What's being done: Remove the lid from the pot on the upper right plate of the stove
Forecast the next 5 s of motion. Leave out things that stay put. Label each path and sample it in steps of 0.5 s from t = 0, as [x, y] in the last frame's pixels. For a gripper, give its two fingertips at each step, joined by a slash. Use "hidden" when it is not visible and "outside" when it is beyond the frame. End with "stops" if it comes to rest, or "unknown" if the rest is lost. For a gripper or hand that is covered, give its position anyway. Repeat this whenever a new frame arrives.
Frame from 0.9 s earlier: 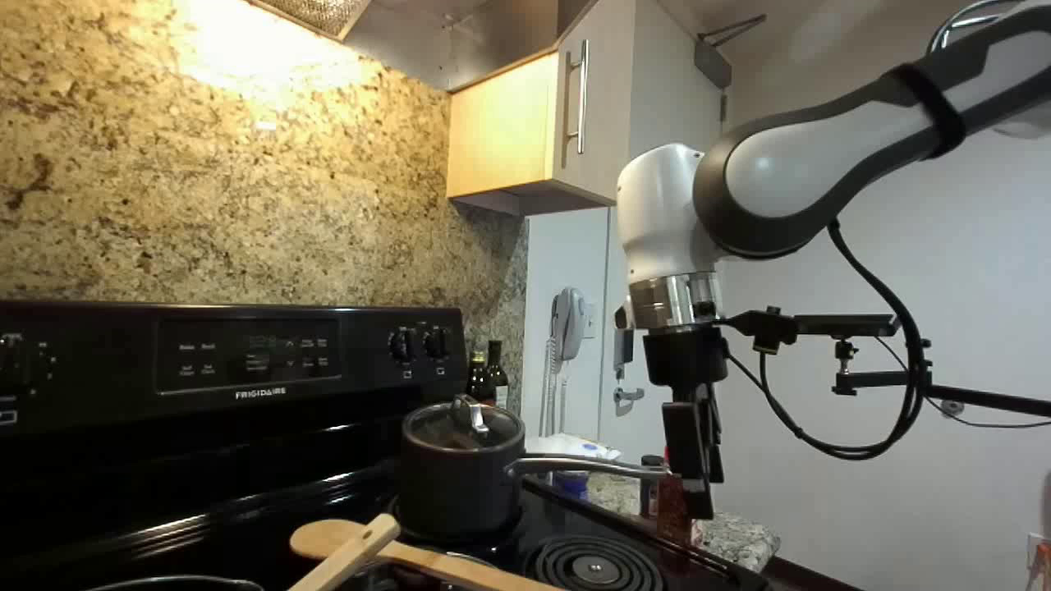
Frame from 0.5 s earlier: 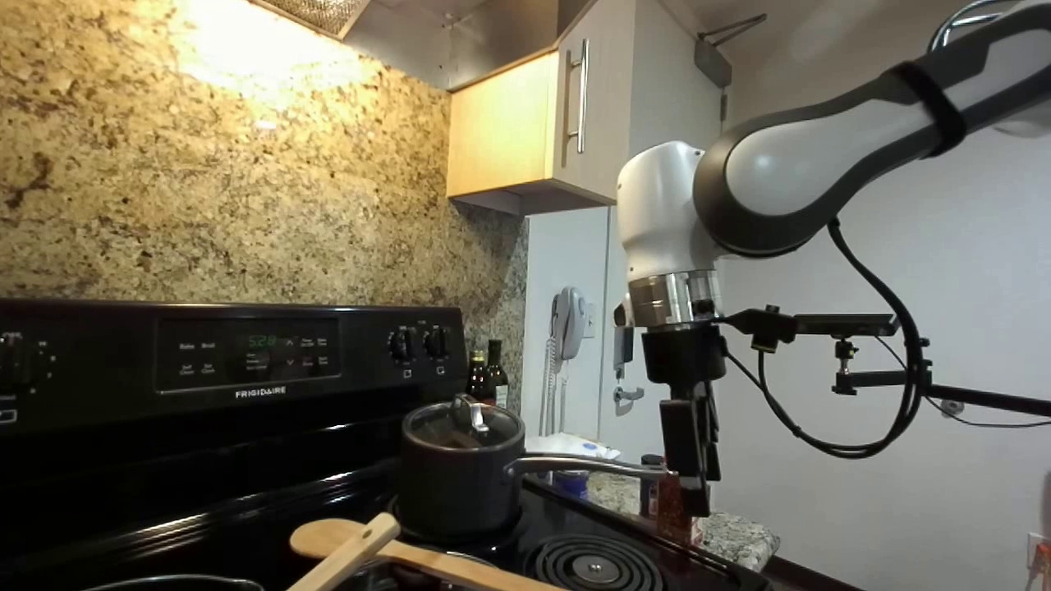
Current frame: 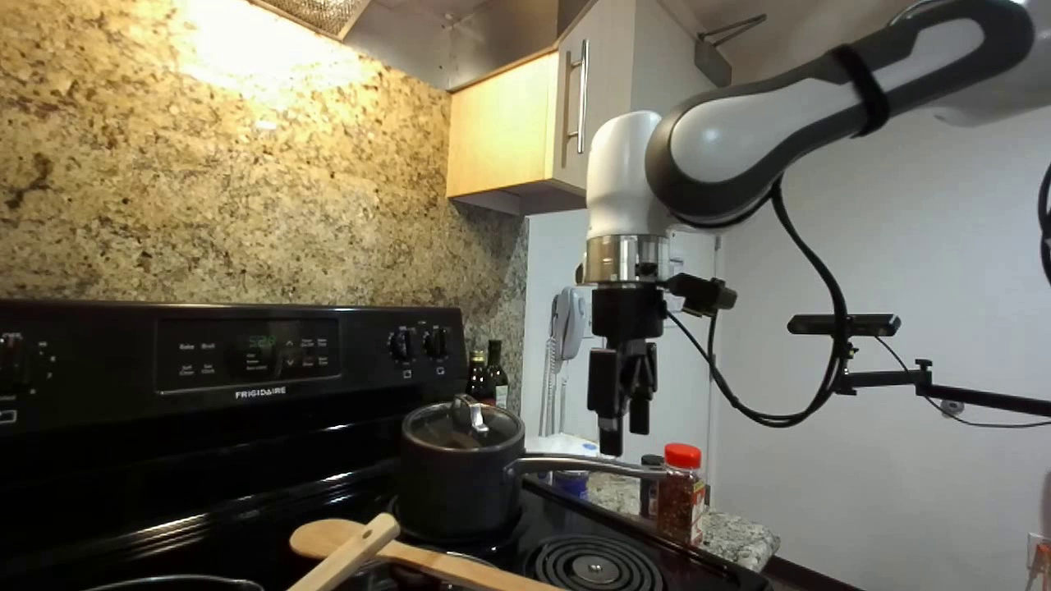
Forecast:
glass pot lid: [463, 427] [463, 427] [463, 427] [463, 427] [463, 427] [463, 420] [464, 408] [465, 396] [517, 445] [572, 497] [613, 538]
gripper: [640, 434]/[613, 455] [540, 400]/[494, 406] [480, 393]/[427, 393] [492, 384]/[439, 385] [490, 405]/[437, 409] [476, 410]/[449, 412] [469, 410]/[458, 411] [470, 382]/[458, 383] [516, 403]/[506, 406] [579, 470]/[571, 477] [613, 514]/[606, 520]

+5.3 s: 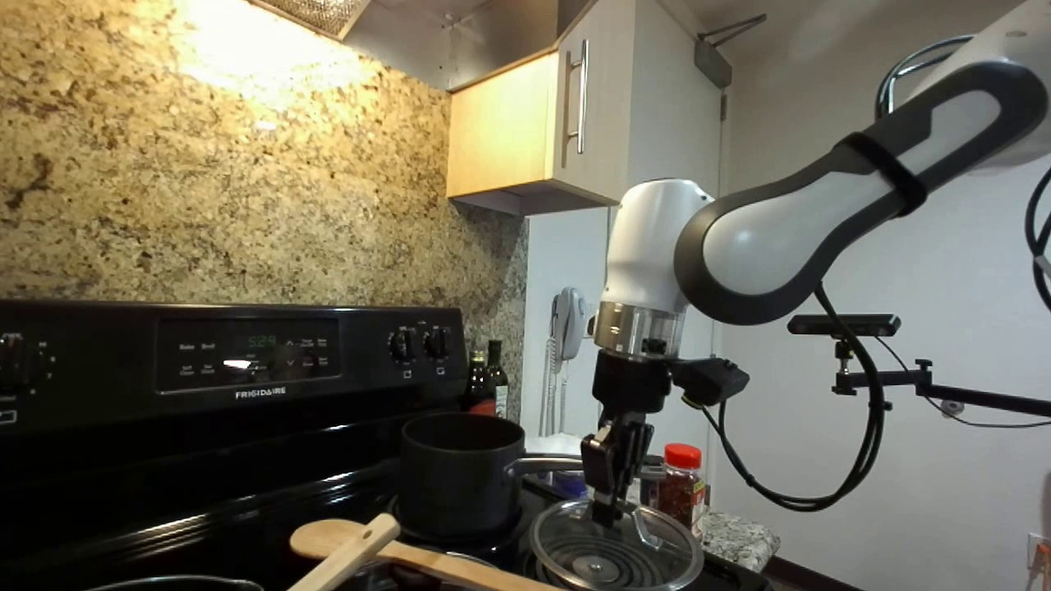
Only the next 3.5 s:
glass pot lid: [616, 545] [603, 553] [589, 555] stops
gripper: [612, 517]/[604, 523] [603, 530]/[594, 535] [585, 530]/[576, 534] [584, 536]/[574, 540] [585, 519]/[558, 529] [580, 476]/[536, 488] [592, 431]/[551, 440] [644, 378]/[607, 387]

